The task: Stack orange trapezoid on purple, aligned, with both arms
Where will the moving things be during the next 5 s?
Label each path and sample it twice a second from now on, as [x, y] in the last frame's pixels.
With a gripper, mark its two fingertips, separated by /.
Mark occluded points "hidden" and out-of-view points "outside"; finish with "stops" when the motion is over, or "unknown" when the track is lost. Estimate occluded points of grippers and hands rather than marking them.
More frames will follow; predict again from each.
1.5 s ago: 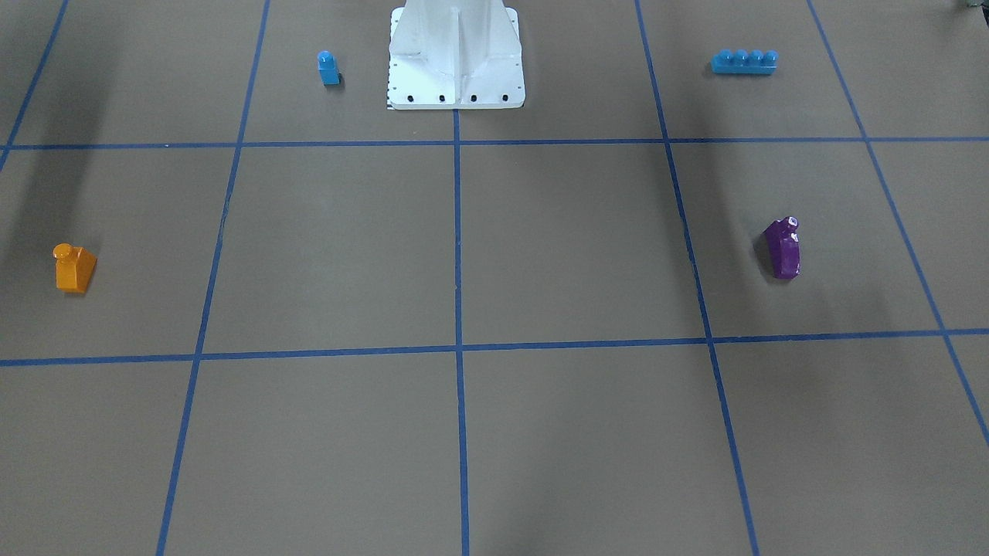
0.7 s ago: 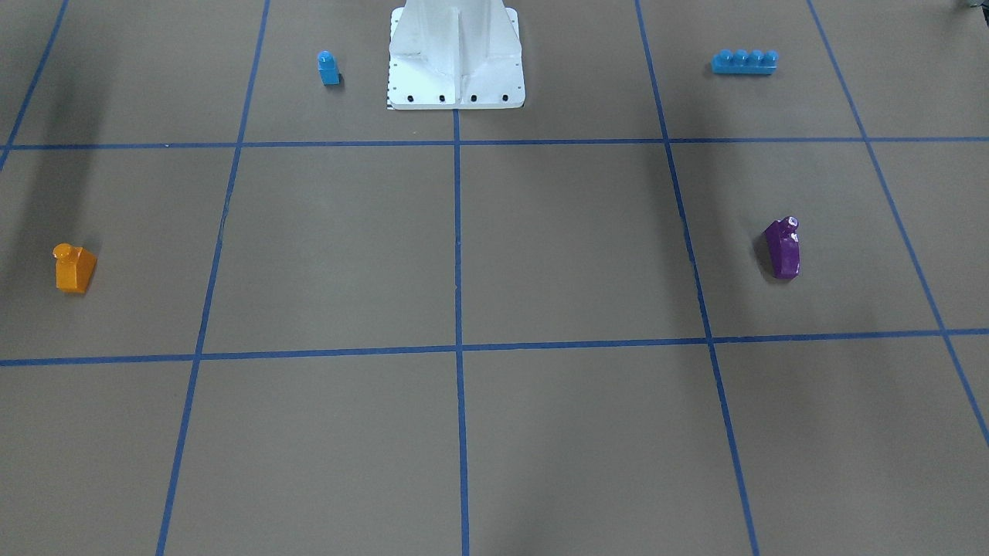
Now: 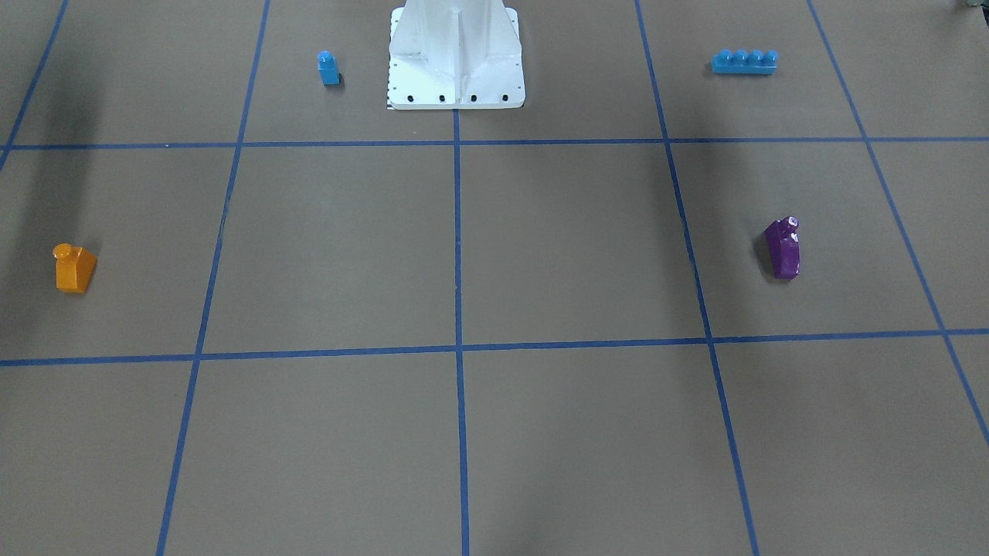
purple trapezoid block: [783, 249] [783, 249] [783, 249] [783, 249] [783, 249] [783, 249] [781, 251] [733, 249] [628, 243] [522, 237] [474, 237]
robot's left gripper: outside outside/[963, 195] [915, 239]/[863, 233] [842, 245]/[792, 240] [816, 243]/[767, 238] [798, 242]/[768, 239] [790, 242]/[772, 241] [763, 244]/[744, 242] [661, 240]/[640, 239] [525, 219]/[505, 218] [471, 230]/[451, 230]

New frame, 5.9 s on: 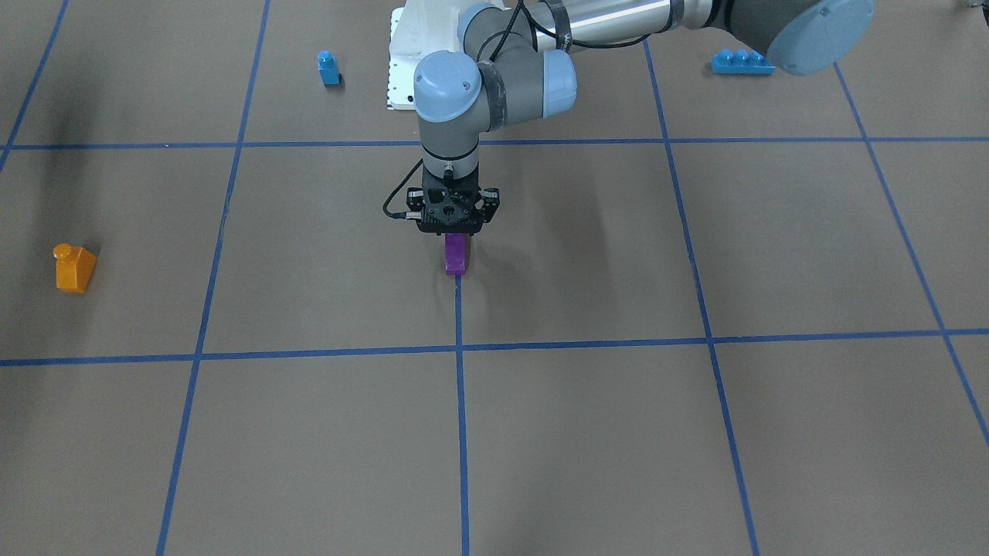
orange trapezoid block: [73, 269] [73, 269] [73, 269] [73, 269] [73, 269] [73, 269] [73, 269] [74, 269] [76, 269] [152, 258] [230, 247]
robot's left gripper: [466, 235]/[443, 235] [479, 233]/[428, 231] [540, 204]/[481, 193] [748, 209]/[682, 187] [821, 212]/[753, 186] [822, 212]/[753, 186] [818, 213]/[750, 186] [818, 213]/[749, 186] [818, 213]/[749, 186] [820, 212]/[751, 186] [858, 212]/[787, 190]
robot's right gripper: outside outside outside [3, 179]/outside [66, 227]/[6, 232] [78, 255]/[20, 258] [90, 260]/[38, 261] [97, 262]/[55, 263] [94, 265]/[62, 265] [96, 265]/[74, 266] [169, 271]/[147, 274]

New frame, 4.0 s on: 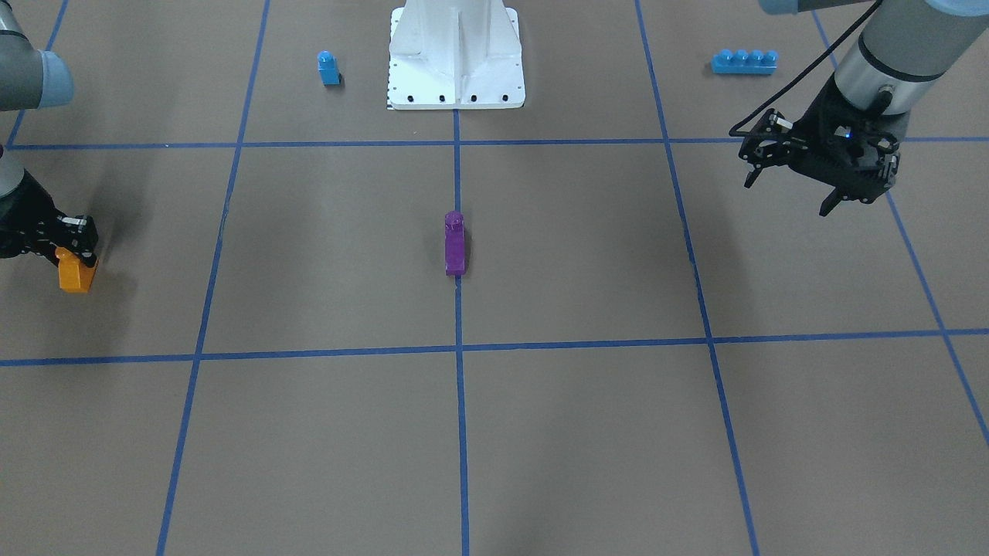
orange trapezoid block: [76, 269] [153, 258] [230, 247] [308, 237] [403, 215] [430, 210] [445, 209] [451, 211] [452, 214] stops
robot's left gripper: [818, 213]/[749, 186] [820, 212]/[751, 186] [859, 212]/[788, 190] [923, 213]/[850, 195] outside/[929, 179] outside/[944, 170] stops
robot's right gripper: [93, 265]/[62, 265] [96, 265]/[75, 266] [171, 271]/[149, 273] [318, 234]/[295, 236] [420, 209]/[398, 210] [463, 207]/[442, 207] [460, 205]/[440, 205] [462, 207]/[441, 207] [462, 209]/[441, 209] [465, 215]/[445, 215] [463, 218]/[442, 218]

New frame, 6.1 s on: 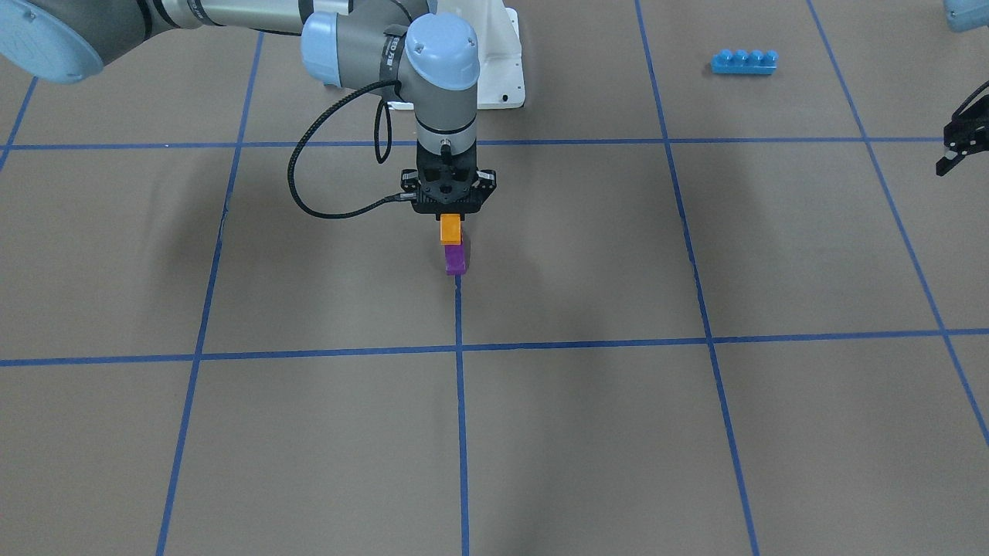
robot's left gripper: outside/[941, 173] outside/[942, 173] outside/[942, 174] outside/[942, 177] outside/[942, 177] outside/[942, 178] outside/[942, 178] outside/[942, 178] outside/[954, 180] outside outside
robot's right gripper: [461, 221]/[441, 221] [461, 222]/[441, 222] [461, 223]/[441, 225] [461, 222]/[442, 224] [462, 226]/[442, 228] [467, 230]/[448, 232] [479, 226]/[429, 231] [455, 220]/[394, 223] [293, 262]/[220, 272] [73, 272]/outside outside

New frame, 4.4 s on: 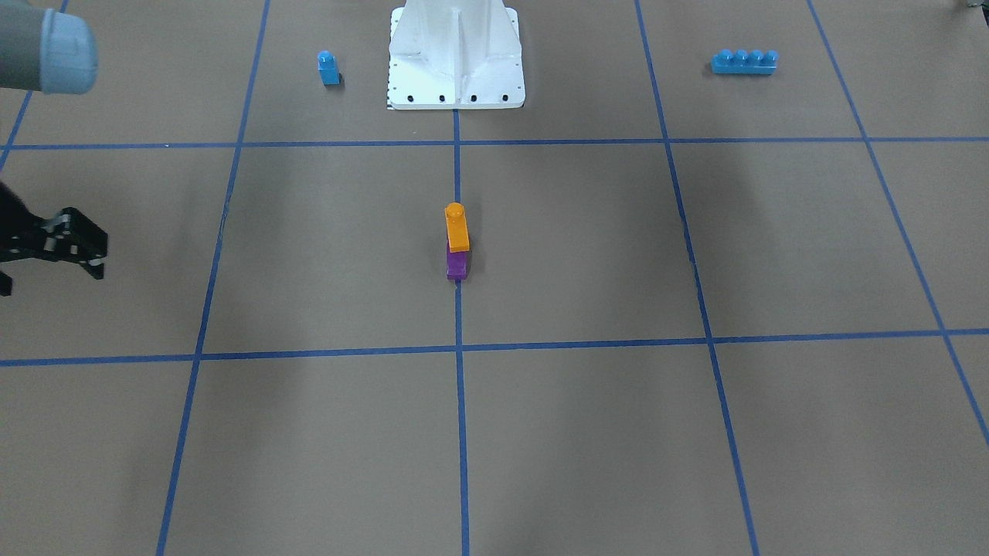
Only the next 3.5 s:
robot's right gripper: [105, 275]/[20, 290] outside outside outside outside outside outside outside

